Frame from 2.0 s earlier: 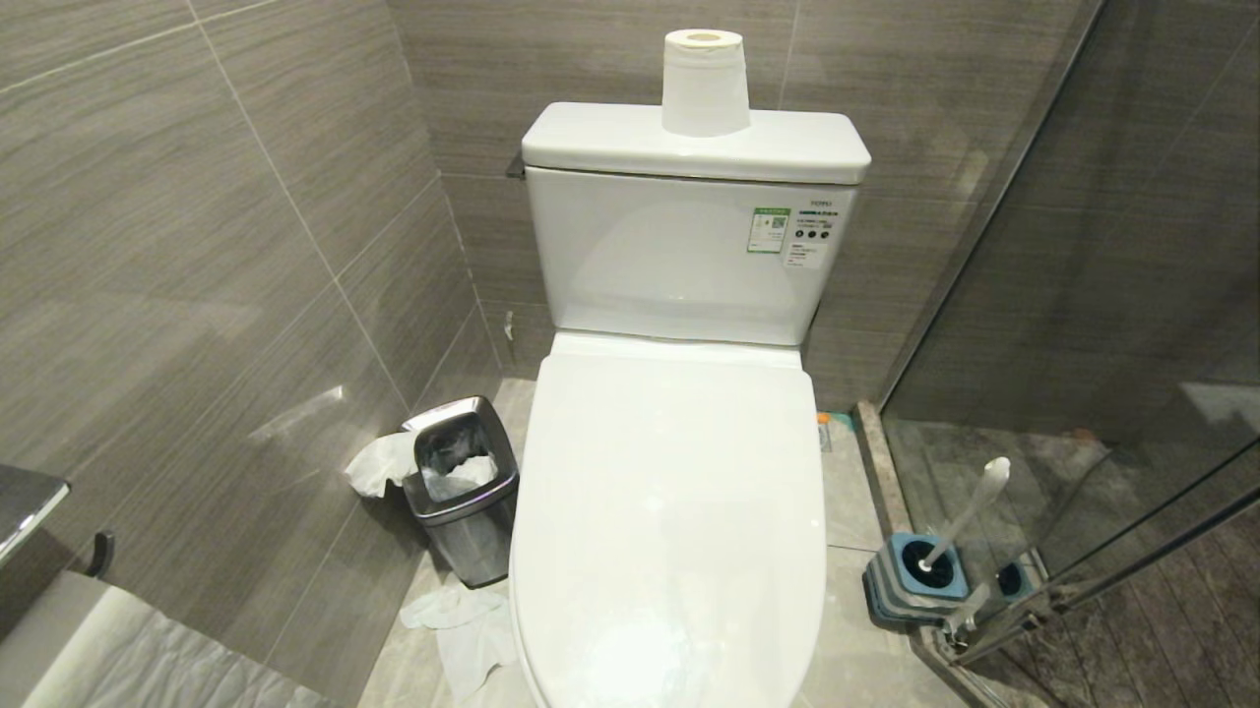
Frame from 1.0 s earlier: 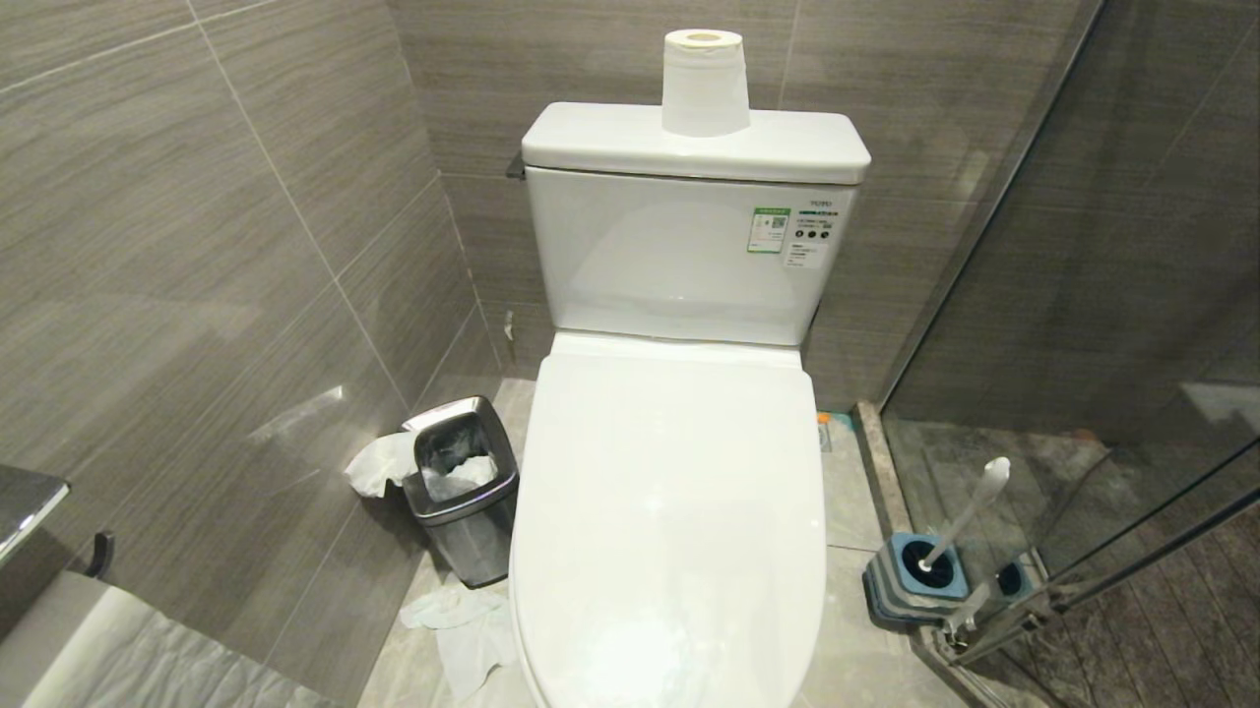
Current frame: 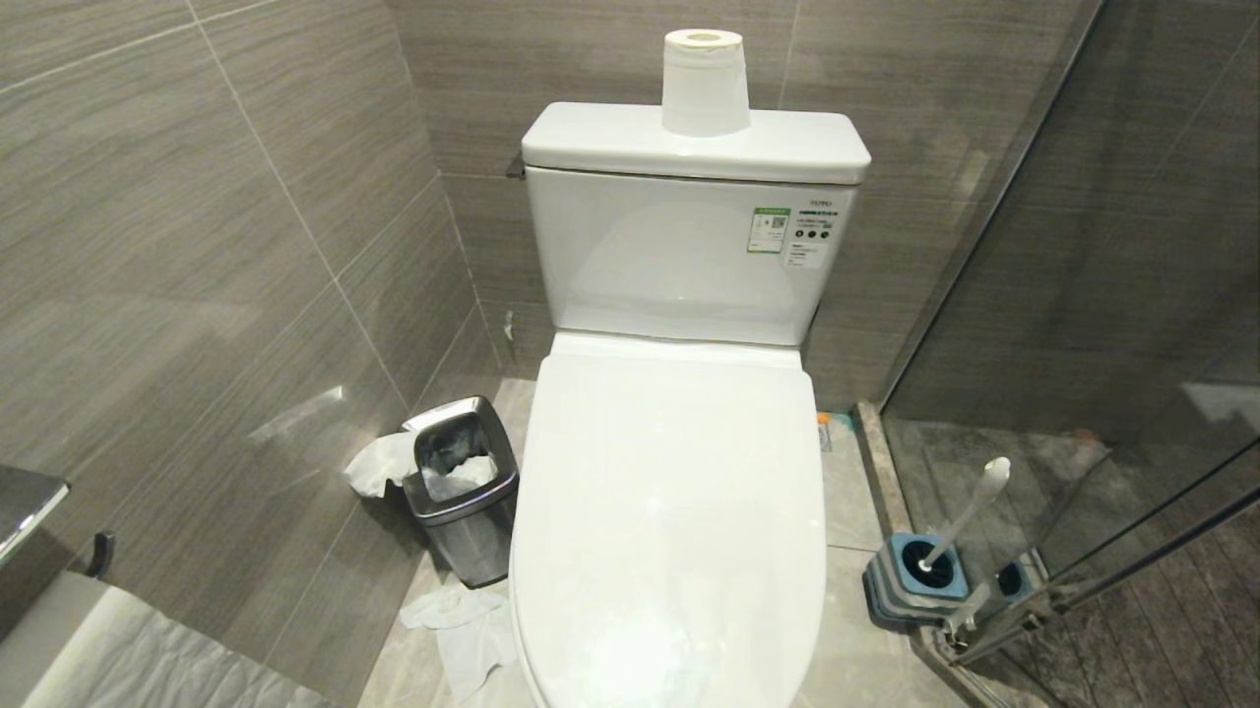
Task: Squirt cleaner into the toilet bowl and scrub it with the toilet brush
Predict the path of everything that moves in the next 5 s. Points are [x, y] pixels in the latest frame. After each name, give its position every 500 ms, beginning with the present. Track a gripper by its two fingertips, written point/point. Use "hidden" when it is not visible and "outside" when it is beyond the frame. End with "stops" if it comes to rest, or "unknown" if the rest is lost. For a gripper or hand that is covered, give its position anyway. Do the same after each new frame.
gripper with white-wrapped fingers: outside outside outside outside outside [297, 326]/[281, 315] [378, 357]/[366, 351] [371, 368]/[357, 362] [329, 371]/[313, 362] [289, 375]/[271, 363] [284, 399]/[267, 387]

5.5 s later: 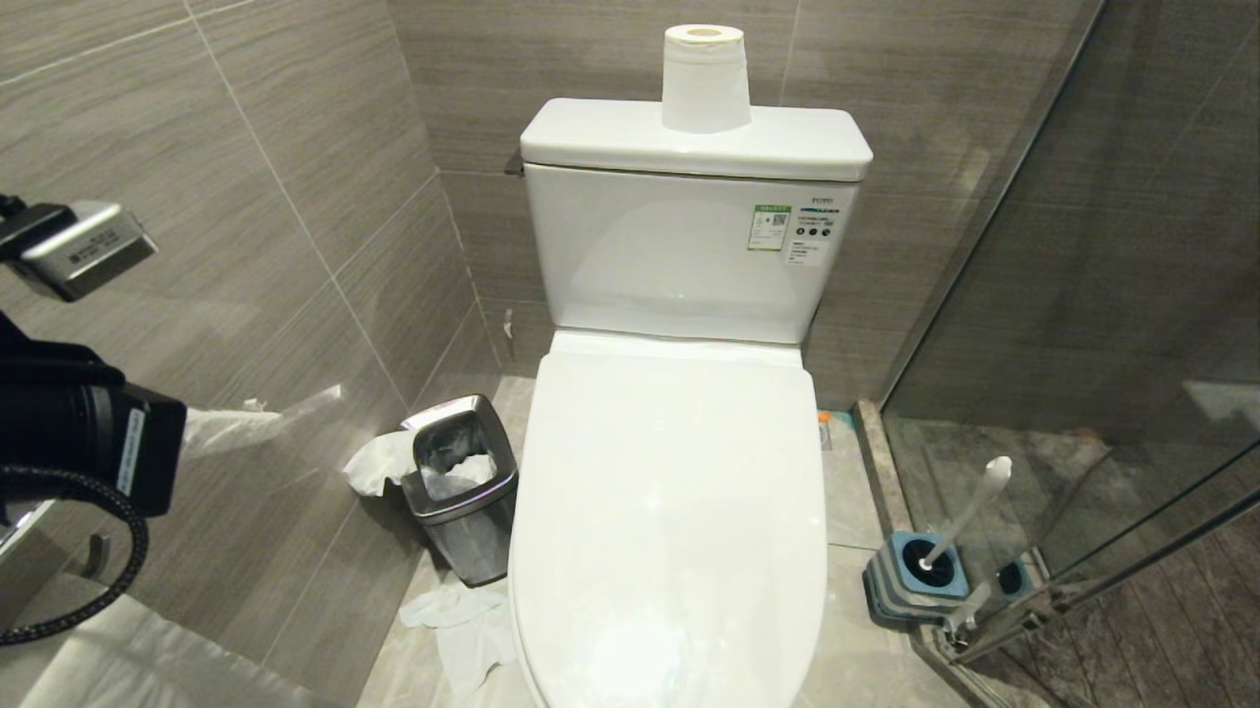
gripper with white-wrapped fingers: [280, 421]/[264, 409] [364, 456]/[352, 449] [407, 504]/[397, 498] [428, 531]/[418, 526] [450, 535]/[440, 532] [463, 527]/[453, 529] [461, 526]/[452, 532] [454, 523]/[446, 540] [468, 535]/[459, 564] [504, 579]/[494, 607] [509, 588]/[497, 614]

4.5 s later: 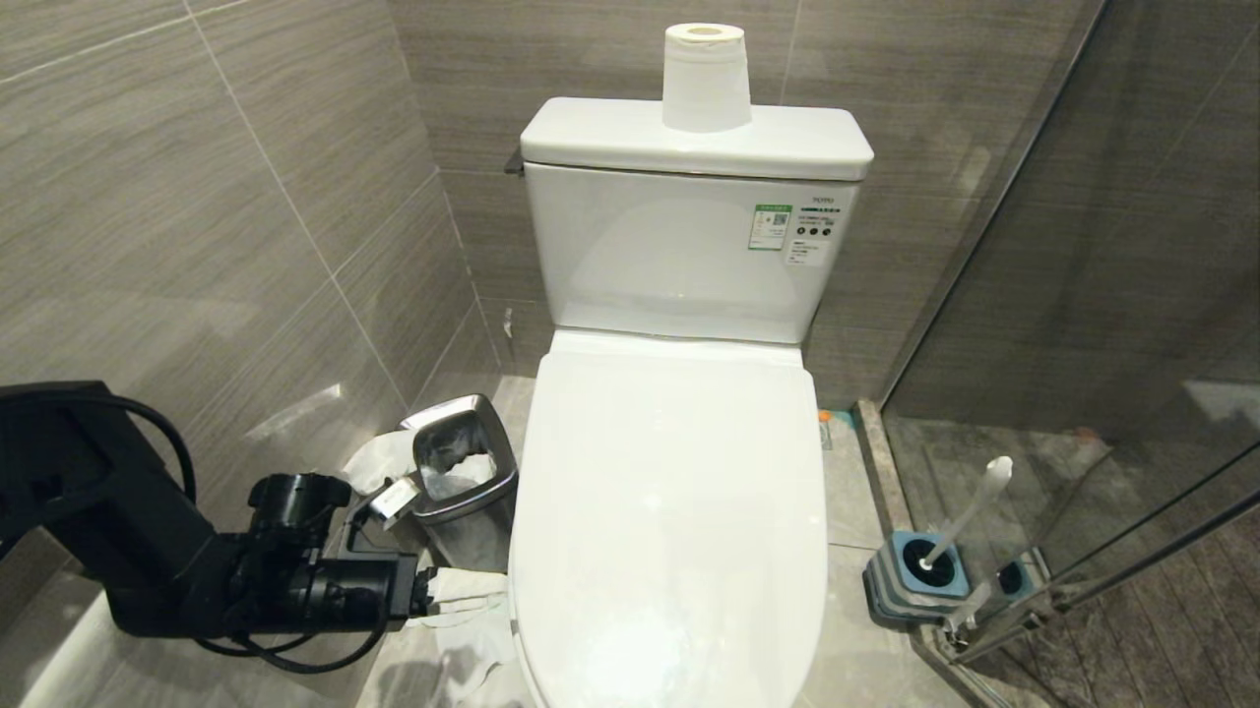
white toilet lid: [667, 541] [667, 541] [667, 541] [667, 541] [667, 541] [667, 541] [669, 539] [671, 537] [673, 535] [679, 487] [686, 432]
gripper with white-wrapped fingers: [506, 582]/[496, 610] [509, 588]/[498, 614] [520, 600]/[507, 621] [536, 616]/[521, 630] [543, 621]/[526, 633] [548, 631]/[530, 640] [555, 622]/[535, 634] [563, 602]/[540, 620] [572, 583]/[545, 606] [568, 480]/[545, 533] [562, 364]/[545, 451]

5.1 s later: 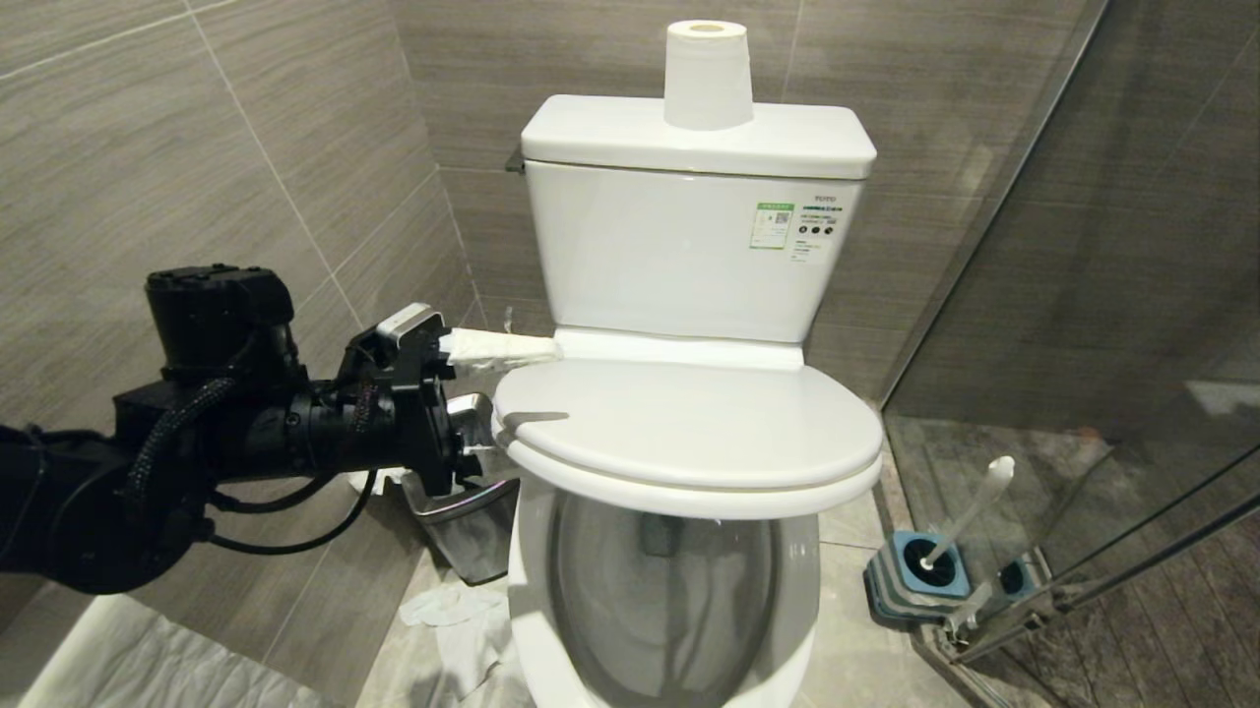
white toilet lid: [687, 425] [688, 376] [691, 321] [695, 272] [695, 223] [695, 198] [695, 186] stops
white toilet seat ring: [685, 444] [686, 395] [690, 337] [693, 286] [693, 233] [693, 205] [693, 192] stops
gripper with white-wrapped fingers: [561, 348]/[545, 441] [579, 292]/[561, 403] [591, 205]/[574, 337] [593, 119]/[587, 256] [636, 95]/[636, 191] [648, 125]/[643, 187] [646, 176]/[628, 209] [644, 214]/[631, 226] [634, 230]/[624, 242] [630, 218]/[617, 239] [593, 96]/[573, 173]

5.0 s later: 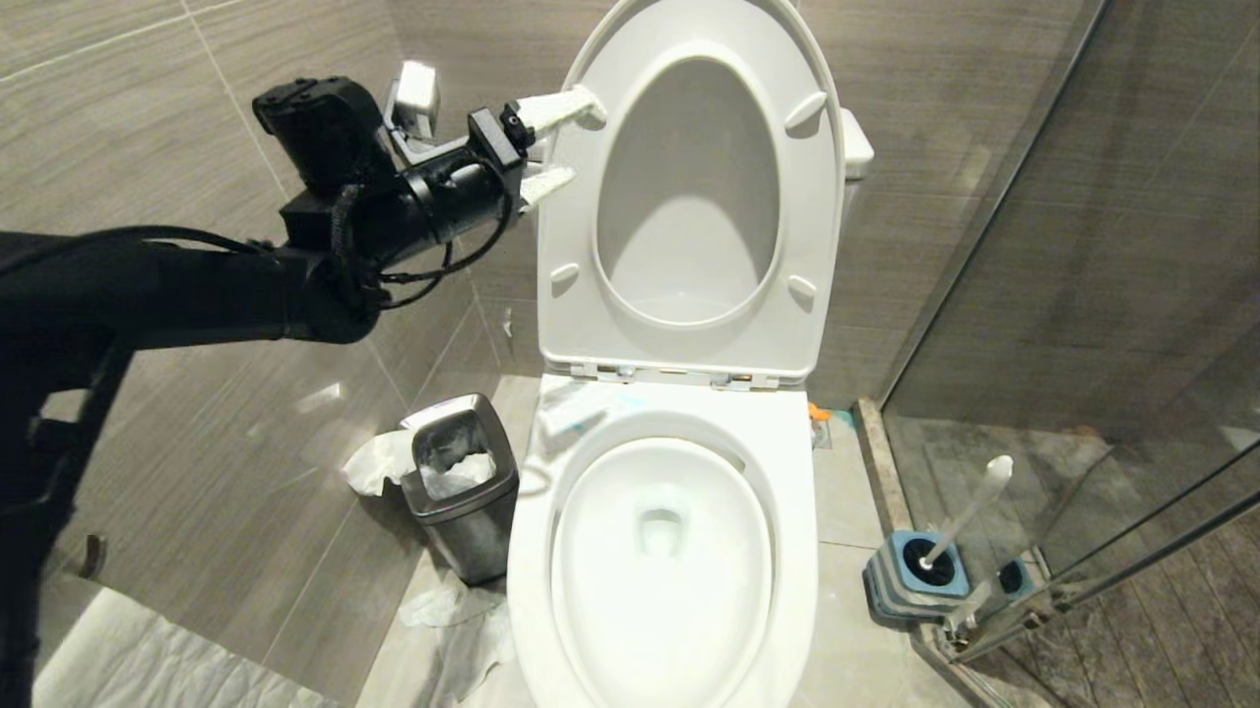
gripper with white-wrapped fingers: [593, 96]/[573, 173] [645, 177]/[610, 314] [687, 338]/[612, 458] [641, 543]/[562, 567] [547, 675]/[480, 662] [563, 700]/[488, 659] [601, 612]/[534, 573] [582, 478]/[537, 460] [435, 322]/[407, 311] [195, 220]/[171, 210] outside

